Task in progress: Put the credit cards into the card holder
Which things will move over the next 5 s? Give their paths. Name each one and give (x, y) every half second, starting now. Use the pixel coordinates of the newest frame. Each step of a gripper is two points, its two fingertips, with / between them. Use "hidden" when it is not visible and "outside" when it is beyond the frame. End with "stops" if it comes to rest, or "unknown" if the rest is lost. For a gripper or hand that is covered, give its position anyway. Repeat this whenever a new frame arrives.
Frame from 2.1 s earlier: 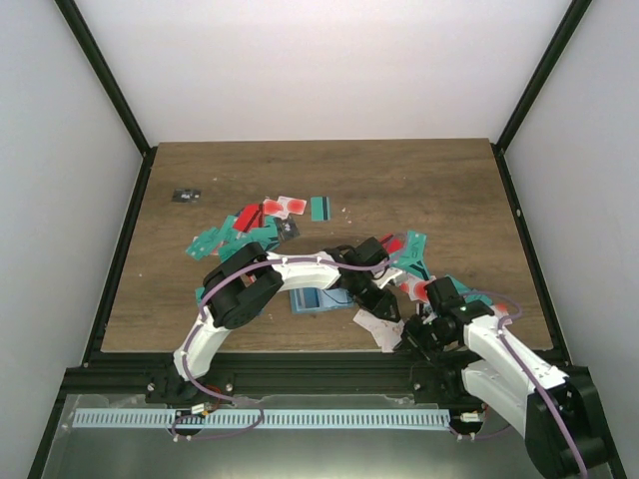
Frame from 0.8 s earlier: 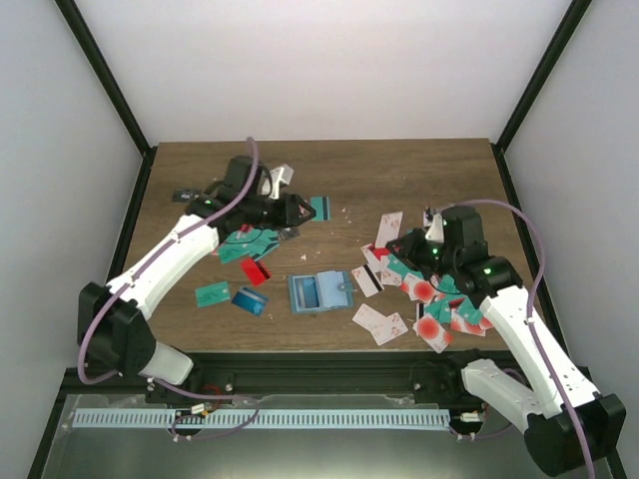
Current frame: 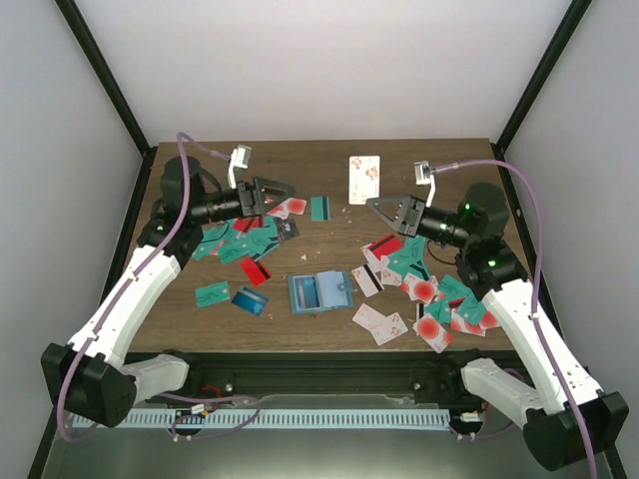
white floral credit card: (364, 180) (358, 186) (351, 192) (343, 201) (326, 223) (315, 260) (307, 290) (309, 293) (310, 291) (311, 289) (316, 289)
robot's left gripper: (286, 195)/(295, 189) (308, 191)/(308, 193) (329, 198)/(328, 199) (340, 199)/(340, 198) (325, 217)/(325, 217) (306, 276)/(307, 276) (303, 290)/(304, 290) (307, 291)/(307, 291) (307, 290)/(308, 289) (308, 287)/(309, 287) (312, 288)/(313, 287)
robot's right gripper: (368, 203)/(368, 203) (359, 214)/(359, 214) (356, 219)/(356, 219) (355, 220)/(354, 220) (348, 227)/(354, 229) (349, 261)/(360, 266) (350, 275)/(360, 280) (349, 280)/(358, 285) stops

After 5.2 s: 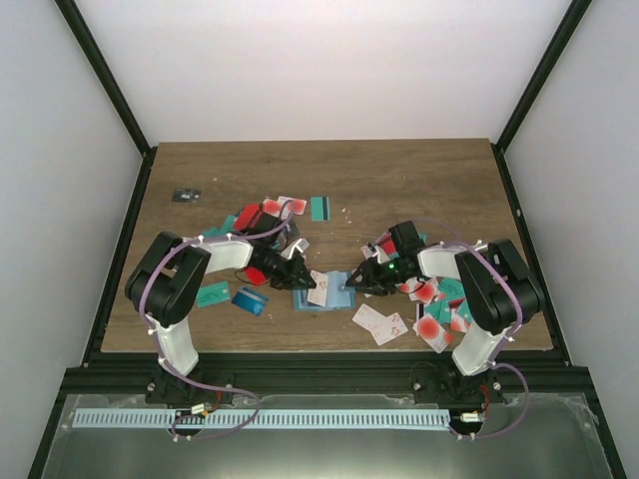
white floral credit card: (318, 288) (325, 287) (333, 288) stops
robot's left gripper: (315, 286)/(315, 286) (321, 285)/(322, 285) (329, 287)/(330, 287) (332, 289)/(332, 289) (329, 289)/(331, 287) (322, 290)/(331, 287) (315, 288)/(323, 286) (320, 284)/(322, 284) (322, 290)/(322, 290) stops
robot's right gripper: (347, 285)/(355, 289) (349, 286)/(357, 290) (350, 291)/(357, 296) (350, 291)/(357, 296) (352, 291)/(359, 297) (354, 289)/(363, 295) (353, 280)/(362, 285) (344, 285)/(352, 290) (338, 275)/(347, 280) (340, 278)/(350, 282) (338, 282)/(347, 287)

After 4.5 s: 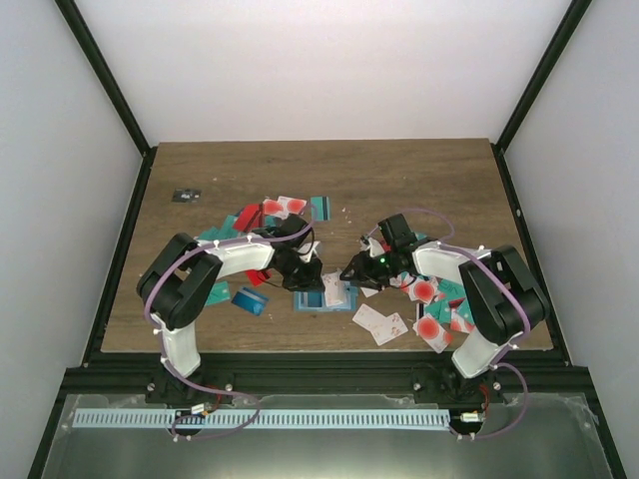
robot's left gripper: (323, 289)/(324, 289) (324, 288)/(324, 288) (324, 288)/(324, 288) (326, 289)/(327, 289) (317, 287)/(318, 287) (315, 278)/(317, 278) (331, 276)/(335, 276) (333, 284)/(336, 284) (327, 286)/(328, 286) stops
robot's right gripper: (340, 278)/(350, 282) (338, 282)/(347, 287) (337, 286)/(347, 290) (336, 289)/(343, 293) (337, 289)/(348, 295) (334, 285)/(344, 291) (336, 279)/(346, 284) (341, 282)/(350, 287) (338, 287)/(347, 292) stops

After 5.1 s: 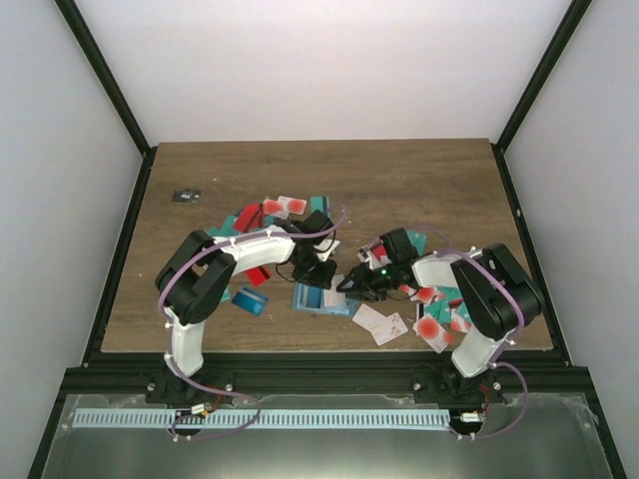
robot's left gripper: (329, 287)/(329, 287) (329, 287)/(329, 287) (327, 286)/(327, 286) (317, 285)/(318, 285) (324, 284)/(325, 284) (326, 288)/(326, 288) (314, 289)/(315, 289) (300, 276)/(301, 276) (277, 279)/(280, 278) (280, 274)/(291, 273) (294, 274)/(308, 275)
robot's right gripper: (337, 290)/(345, 295) (336, 292)/(341, 295) (342, 291)/(342, 291) (343, 285)/(345, 286) (338, 284)/(349, 288) (328, 280)/(340, 285) (317, 274)/(333, 280) (306, 270)/(322, 277) (287, 271)/(303, 277) (280, 255)/(296, 261) (325, 271)/(343, 277)

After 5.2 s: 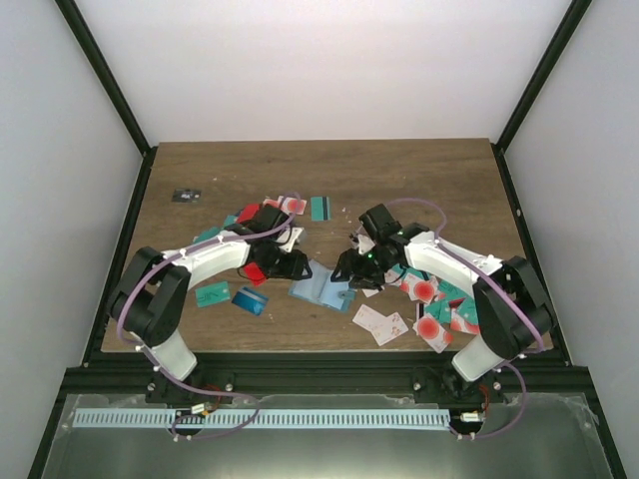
robot's left gripper: (298, 274)/(311, 275) (316, 273)/(325, 274) (317, 279)/(323, 280) (320, 280)/(321, 280) (303, 277)/(308, 278) (286, 272)/(298, 274) (250, 267)/(272, 268) (289, 278)/(307, 282) (371, 296)/(384, 302) (383, 318)/(394, 323) (385, 320)/(397, 326)
robot's right gripper: (332, 279)/(350, 284) (336, 276)/(353, 281) (337, 276)/(354, 281) (336, 275)/(353, 281) (337, 279)/(354, 284) (338, 280)/(356, 286) (344, 285)/(361, 290) (376, 306)/(407, 320) (380, 331)/(408, 349) (379, 336)/(401, 357) (382, 335)/(396, 353)

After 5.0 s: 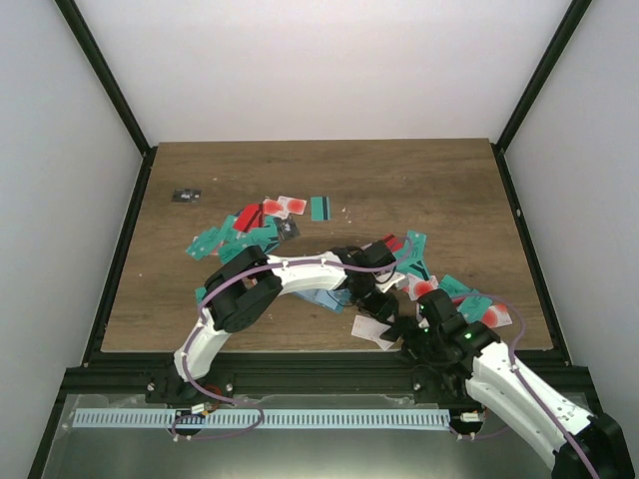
white credit card: (370, 328) (370, 329) (367, 332) (365, 337) (365, 338) (365, 338) (365, 338) (367, 341) (368, 346) stops
robot's left gripper: (386, 320)/(397, 326) (387, 323)/(397, 328) (384, 327)/(395, 330) (382, 332)/(392, 333) (376, 352)/(386, 351) (374, 355)/(385, 354) (363, 308)/(377, 311) (355, 319)/(369, 323) (360, 332)/(374, 336) (362, 337)/(375, 340) (348, 304)/(363, 307)
robot's right gripper: (382, 335)/(396, 353) (384, 337)/(395, 353) (384, 339)/(394, 353) (384, 340)/(392, 353) (388, 345)/(392, 350) (387, 328)/(389, 330) (377, 326)/(390, 340) (372, 336)/(388, 351) (369, 346)/(383, 359) (375, 353)/(377, 354) (373, 331)/(374, 332)

